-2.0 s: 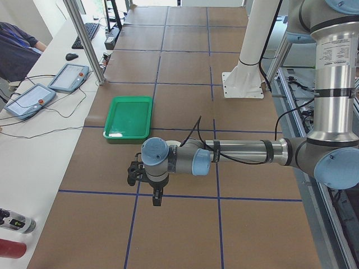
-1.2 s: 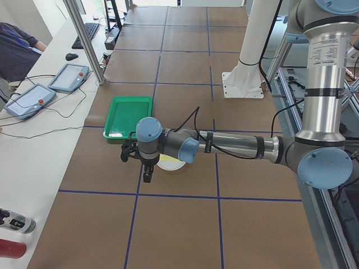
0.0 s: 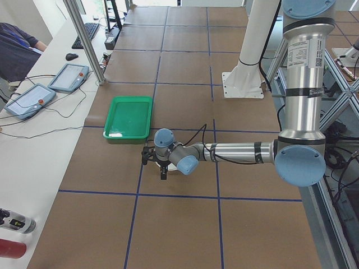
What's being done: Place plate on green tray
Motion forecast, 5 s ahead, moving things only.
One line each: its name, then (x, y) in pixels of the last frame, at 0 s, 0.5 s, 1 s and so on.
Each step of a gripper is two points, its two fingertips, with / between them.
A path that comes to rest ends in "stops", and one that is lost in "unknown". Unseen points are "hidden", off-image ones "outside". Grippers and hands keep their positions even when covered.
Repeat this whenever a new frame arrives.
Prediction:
white plate with yellow utensil: (172, 156) (172, 156) (172, 156) (173, 154) (175, 153) (178, 149) (169, 136) (155, 127) (141, 120) (128, 113) (128, 113)
black robot gripper: (163, 179)/(164, 170) (166, 180)/(167, 171) (167, 179)/(167, 171) (168, 176)/(169, 169) (169, 174)/(171, 168) (169, 173)/(171, 168) (160, 164)/(162, 158) (145, 151)/(148, 145) (130, 138)/(133, 132) (116, 126)/(120, 120) (117, 126)/(121, 120)

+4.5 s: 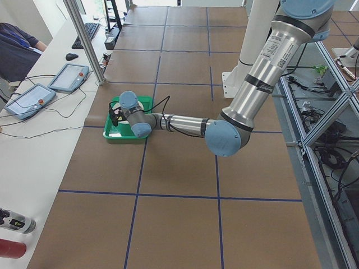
black robot gripper: (116, 126)/(119, 120) (117, 126)/(121, 120) (119, 126)/(122, 120) (119, 125)/(123, 119) (114, 122)/(118, 116) (117, 131)/(121, 124) (120, 139)/(124, 132) (138, 171)/(141, 162) (154, 197)/(155, 188) (156, 201)/(158, 192) (159, 205)/(160, 195)

